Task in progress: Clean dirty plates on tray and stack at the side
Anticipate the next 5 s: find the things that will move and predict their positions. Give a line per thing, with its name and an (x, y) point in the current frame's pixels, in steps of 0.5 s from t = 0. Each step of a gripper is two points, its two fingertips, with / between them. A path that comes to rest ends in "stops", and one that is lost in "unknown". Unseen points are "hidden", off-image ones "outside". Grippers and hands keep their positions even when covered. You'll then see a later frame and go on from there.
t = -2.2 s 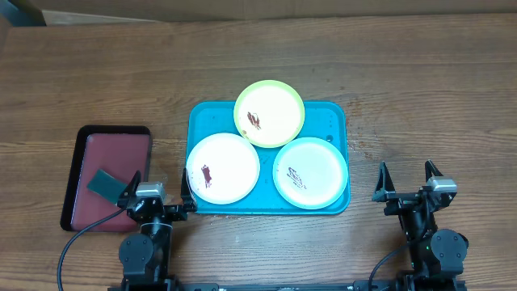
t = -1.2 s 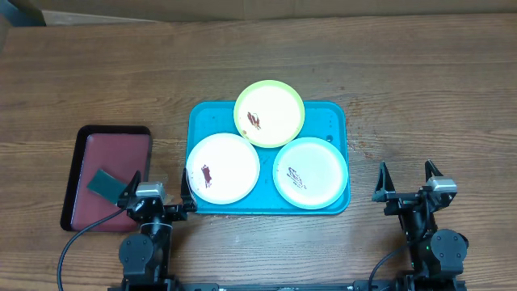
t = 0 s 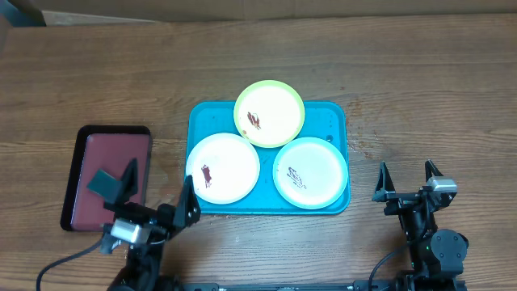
green and pink sponge: (107, 187) hidden hidden (110, 188) (111, 188) (113, 188) (115, 188) (116, 187) stops
robot's left gripper: (137, 158)/(187, 172) (95, 150)/(148, 140) (63, 180)/(92, 142) (71, 188)/(82, 148) (88, 209)/(103, 171) (99, 211)/(117, 177) (109, 197)/(117, 183) (115, 199)/(131, 166) (130, 194)/(136, 179) (123, 194)/(134, 169) (108, 189)/(117, 174)

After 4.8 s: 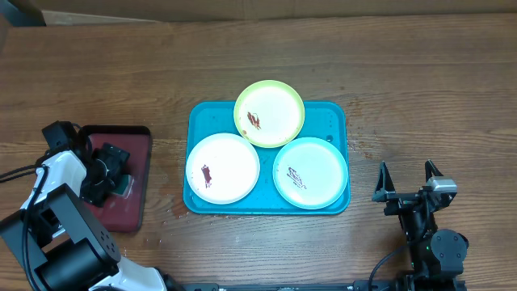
robot's left gripper: (106, 195)/(123, 162) (109, 186)/(115, 176) (98, 187)/(108, 170) (103, 198)/(121, 165) (133, 183)/(134, 182) (113, 193)/(130, 160) (107, 184)/(111, 176) (112, 199)/(130, 166) (133, 182)/(133, 181) (112, 191)/(129, 158) (115, 184)/(120, 175)

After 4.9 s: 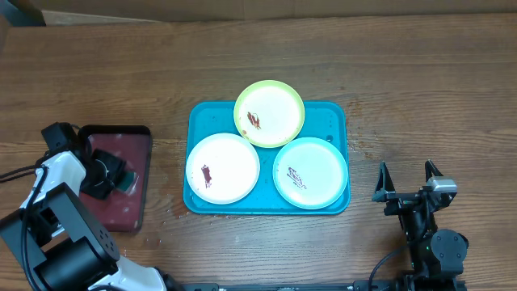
green and pink sponge: (123, 179) (121, 180) (103, 144) (88, 137) (78, 129) (74, 121) (71, 122) hidden (54, 119) stops
robot's left gripper: (112, 187)/(121, 170) (119, 180)/(119, 180) (101, 144)/(101, 144) (100, 164)/(100, 164) (67, 120)/(67, 120) (71, 127)/(71, 126) (73, 131)/(73, 131) (67, 128)/(67, 128) (59, 123)/(59, 123) stops

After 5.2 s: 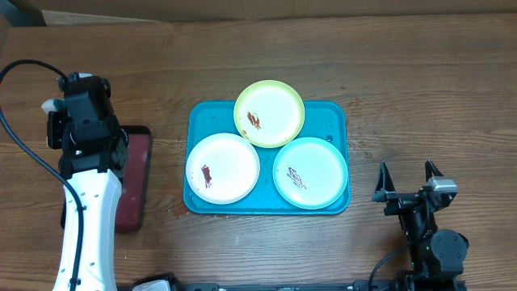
green and pink sponge: (56, 116) (57, 117) (63, 133) hidden hidden (233, 157) (231, 165) stops
robot's left gripper: (56, 122)/(56, 122) (60, 121)/(60, 121) (65, 135)/(65, 135) (96, 147)/(96, 147) (84, 82)/(84, 82) (223, 144)/(224, 144) (224, 162)/(236, 158) (217, 152)/(235, 147) (163, 119)/(199, 101) stops
robot's right gripper: (382, 163)/(426, 162) (382, 163)/(426, 162) (382, 163)/(426, 162) (382, 163)/(426, 162) (382, 163)/(426, 162) (382, 163)/(426, 162) (382, 163)/(426, 162) (379, 161)/(422, 155) (369, 161)/(414, 140) (328, 104)/(345, 87) (264, 148)/(283, 143)

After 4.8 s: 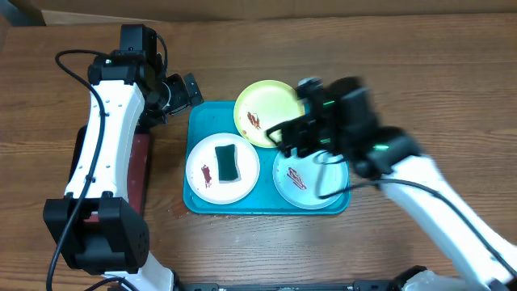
robot's left gripper: (163, 119)/(199, 101) (163, 119)/(199, 101) (163, 122)/(199, 104) (163, 121)/(199, 103) (163, 121)/(199, 103) (164, 122)/(198, 104) (180, 132)/(216, 117) (199, 157)/(229, 146) (212, 165)/(237, 157) (214, 166)/(235, 158) (220, 165)/(241, 159)
robot's right gripper: (266, 135)/(289, 126) (248, 141)/(282, 132) (253, 154)/(271, 149) (251, 159)/(271, 153) (253, 163)/(273, 156) (253, 164)/(270, 158) (255, 160)/(259, 158) stops

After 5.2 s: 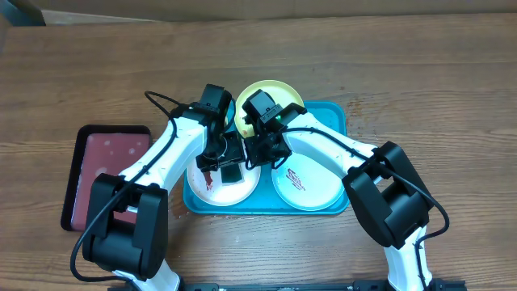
green and pink sponge: (230, 166) (229, 168) (218, 172) (207, 176) (196, 171) (222, 169) (204, 177) (174, 150) (136, 139) (98, 150) (98, 150)
white plate: (224, 171) (224, 171) (223, 171) (223, 171) (222, 171) (222, 172) (218, 173) (213, 164) (214, 136) (215, 105) (208, 107)
robot's left gripper: (217, 165)/(239, 159) (220, 169)/(235, 164) (223, 170)/(234, 166) (210, 174)/(210, 174) (189, 166)/(189, 166) (228, 167)/(228, 167) (192, 183)/(192, 183) (171, 137)/(171, 137) (99, 144)/(99, 144) (90, 148)/(90, 147) (90, 148)/(90, 147)
robot's right gripper: (258, 159)/(258, 159) (258, 159)/(258, 159) (258, 159)/(258, 159) (257, 161)/(257, 161) (258, 161)/(258, 161) (257, 161)/(257, 161) (256, 162)/(256, 162) (253, 156)/(253, 156) (256, 113)/(257, 113) (236, 95)/(236, 95) (226, 94)/(226, 94)

